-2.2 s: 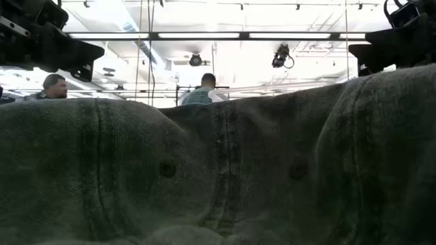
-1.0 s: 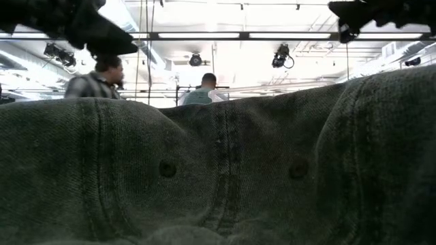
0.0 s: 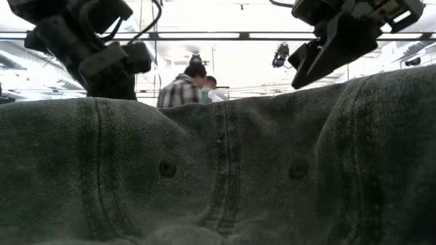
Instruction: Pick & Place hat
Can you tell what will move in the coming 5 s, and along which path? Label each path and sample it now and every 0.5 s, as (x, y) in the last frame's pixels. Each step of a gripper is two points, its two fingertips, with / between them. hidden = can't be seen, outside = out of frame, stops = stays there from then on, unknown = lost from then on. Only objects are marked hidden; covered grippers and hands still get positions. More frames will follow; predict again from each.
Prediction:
tan baseball cap: hidden hidden hidden (172, 92) (156, 91) (138, 99) hidden hidden hidden hidden hidden
robot's left gripper: (148, 134)/(149, 130) (147, 152)/(147, 152) (164, 95)/(164, 95) (152, 84)/(152, 84) (146, 63)/(147, 63) (128, 77)/(129, 77) (113, 101)/(115, 102) (129, 85)/(134, 87) (138, 73)/(141, 72) (132, 84)/(135, 80) (134, 82)/(137, 78)
robot's right gripper: (309, 79)/(294, 88) (305, 80)/(291, 89) (302, 76)/(289, 86) (297, 70)/(283, 80) (292, 64)/(279, 74) (292, 64)/(279, 74) (292, 64)/(278, 73) (292, 64)/(279, 74) (349, 117)/(339, 121) (385, 128)/(380, 131) (393, 138)/(393, 140)

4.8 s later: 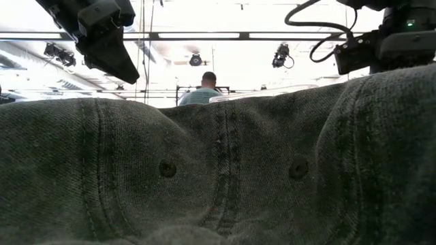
tan baseball cap: hidden hidden (327, 88) (253, 69) (251, 76) (248, 82) (246, 88) (238, 88) (207, 73) (179, 71) (156, 89)
robot's left gripper: (134, 82)/(137, 78) (134, 82)/(137, 78) (137, 79)/(139, 75) (179, 19)/(176, 8) (206, 51)/(203, 49) (213, 86)/(210, 84) (212, 83)/(209, 81) (205, 84)/(205, 83) (173, 61)/(173, 61) (157, 55)/(157, 56) (145, 64)/(146, 64)
robot's right gripper: (390, 130)/(388, 132) (388, 148)/(389, 151) (336, 67)/(335, 68) (264, 48)/(264, 48) (233, 81)/(233, 81) (225, 80)/(225, 80) (220, 71)/(220, 71) (222, 75)/(219, 78) (237, 70)/(229, 78) (239, 72)/(231, 80) (239, 75)/(231, 82)

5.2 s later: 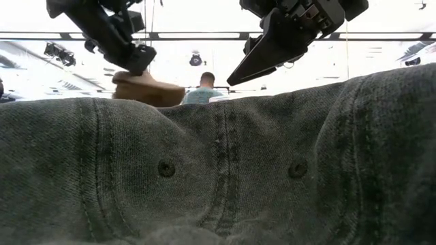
tan baseball cap: (147, 96) (138, 116) (138, 117) (138, 116) (138, 116) (138, 116) (138, 116) (138, 116) (138, 116) hidden hidden
tan baseball cap: hidden hidden hidden hidden hidden hidden hidden hidden (34, 63) (84, 78) (134, 93)
robot's left gripper: (140, 73)/(140, 73) (141, 110)/(142, 110) (148, 116)/(153, 117) (151, 77)/(156, 76) (106, 46)/(98, 36) outside outside outside (77, 22)/(77, 22) (143, 56)/(143, 56) (166, 76)/(166, 76)

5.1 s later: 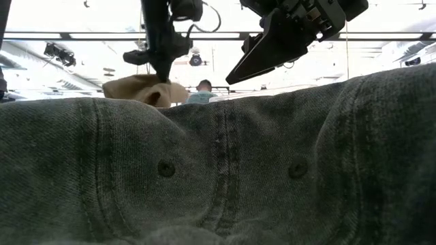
tan baseball cap: (144, 96) (142, 99) (141, 102) (139, 104) (139, 104) (139, 104) (139, 104) (139, 104) (139, 104) hidden (139, 104)
gray-green denim cap: (225, 169) (225, 169) (225, 169) (225, 169) (225, 169) (225, 169) (225, 169) (225, 169) (223, 165) (233, 101) (258, 38)
robot's left gripper: (164, 83)/(164, 83) (160, 111)/(160, 111) (164, 115)/(160, 116) (170, 83)/(165, 86) (172, 50)/(167, 43) (164, 19)/(156, 11) (161, 75)/(159, 70) (168, 70)/(167, 63) stops
robot's right gripper: (238, 74)/(230, 81) (238, 73)/(230, 80) (237, 73)/(229, 80) (238, 73)/(230, 80) (255, 47)/(237, 64) (269, 24)/(248, 47) outside/(238, 32) (243, 71)/(228, 90) (238, 122)/(230, 130) (231, 33)/(231, 34) (266, 16)/(266, 16)

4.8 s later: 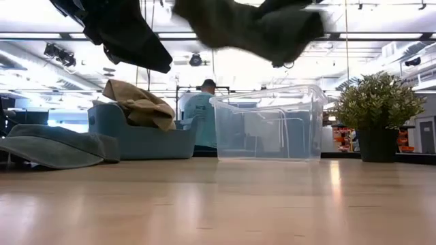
gray-green denim cap: (251, 26) (263, 64) (267, 106) (269, 124) (269, 113) (275, 113) (281, 125) (281, 131) stops
clear plastic bin: (268, 123) (268, 123) (267, 123) (264, 123) (264, 123) (271, 122) (281, 121) stops
robot's left gripper: (168, 69)/(169, 61) (168, 70)/(169, 62) (167, 71)/(168, 64) (167, 72)/(167, 65) (166, 73)/(166, 67) (165, 74)/(165, 68) (165, 75)/(165, 69) (164, 75)/(165, 69) (160, 81)/(165, 71) (98, 125)/(104, 127) (85, 125)/(94, 129)
robot's right gripper: (256, 17)/(256, 17) (274, 45)/(274, 45) (266, 88)/(266, 88) (259, 111)/(259, 111) (261, 95)/(261, 94) (265, 99)/(264, 99) (269, 107)/(267, 105) (267, 100)/(260, 94) (270, 35)/(267, 29) outside/(284, 1) (269, 33)/(256, 41)

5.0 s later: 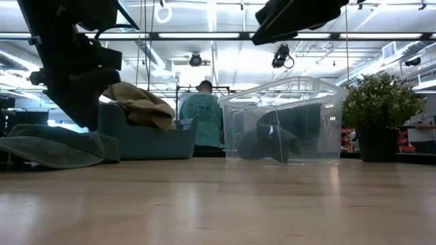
gray-green denim cap: (56, 146) (54, 148) (98, 107) (142, 67) (162, 52) (166, 55) (171, 58) (175, 81) (179, 114) (195, 68) (270, 46)
robot's left gripper: (85, 125)/(94, 129) (73, 143)/(84, 147) (115, 131)/(115, 131) (170, 30)/(169, 30) (179, 37)/(179, 37) (177, 41)/(177, 42) (181, 43)/(179, 44) (188, 47)/(182, 47) (191, 48)/(179, 46) stops
robot's right gripper: (269, 33)/(256, 41) (268, 34)/(257, 42) (267, 33)/(255, 41) (245, 21)/(233, 28) (209, 25)/(201, 27) (203, 59)/(198, 64) (207, 68)/(205, 69) (210, 75)/(210, 76) (208, 79)/(208, 79) (217, 22)/(217, 22) (281, 16)/(281, 16)

